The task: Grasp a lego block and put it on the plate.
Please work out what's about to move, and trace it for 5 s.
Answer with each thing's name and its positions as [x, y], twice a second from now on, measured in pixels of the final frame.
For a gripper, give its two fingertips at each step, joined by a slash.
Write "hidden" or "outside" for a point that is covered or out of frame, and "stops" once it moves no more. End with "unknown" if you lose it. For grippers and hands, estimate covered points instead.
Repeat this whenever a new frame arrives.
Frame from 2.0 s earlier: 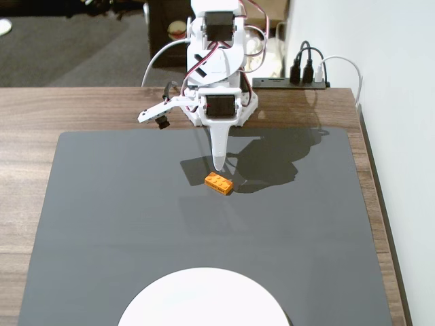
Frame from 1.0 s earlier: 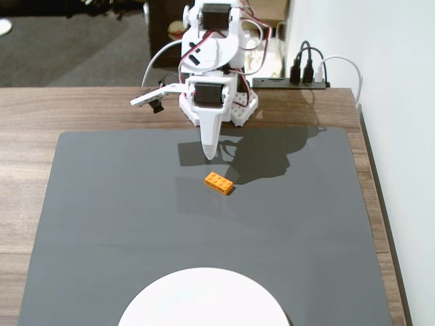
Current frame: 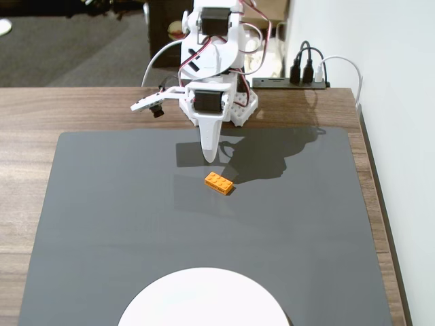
gripper: [210, 161]/[210, 161] [213, 167]/[213, 167] [218, 171]/[218, 171] [218, 167]/[218, 167] [211, 164]/[211, 164] [212, 163]/[212, 164] [216, 170]/[215, 170] [219, 170]/[206, 181] [224, 168]/[202, 189] [225, 171]/[200, 197] [225, 173]/[201, 199]

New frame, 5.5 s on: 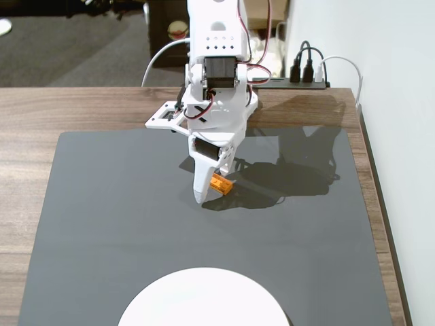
orange lego block: [219, 183] [222, 182] [222, 181] [220, 181] [216, 181] [210, 181] [197, 190] [188, 222] [191, 276] [203, 306] [208, 314]
gripper: [223, 178]/[205, 198] [223, 178]/[217, 184] [223, 178]/[219, 183] [220, 178]/[217, 183] [214, 177]/[215, 182] [208, 180]/[214, 183] [196, 189]/[205, 191] [173, 214]/[183, 216] [186, 278]/[196, 279] [199, 305]/[209, 306] [203, 304]/[217, 306]

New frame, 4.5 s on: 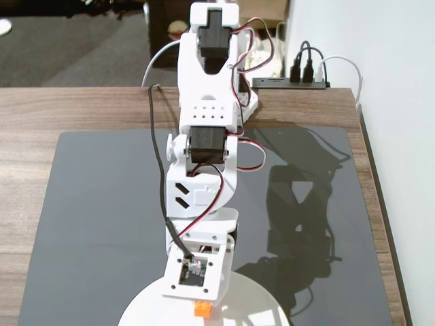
orange lego block: [203, 306] [208, 314] stops
gripper: [199, 305]/[209, 306] [203, 304]/[217, 306] [203, 290]/[224, 293] [203, 253]/[218, 255] [216, 204]/[217, 204] [227, 175]/[228, 175] [229, 169]/[230, 169] [233, 170]/[233, 170] [221, 172]/[221, 173] [212, 169]/[212, 169] [214, 159]/[214, 159]

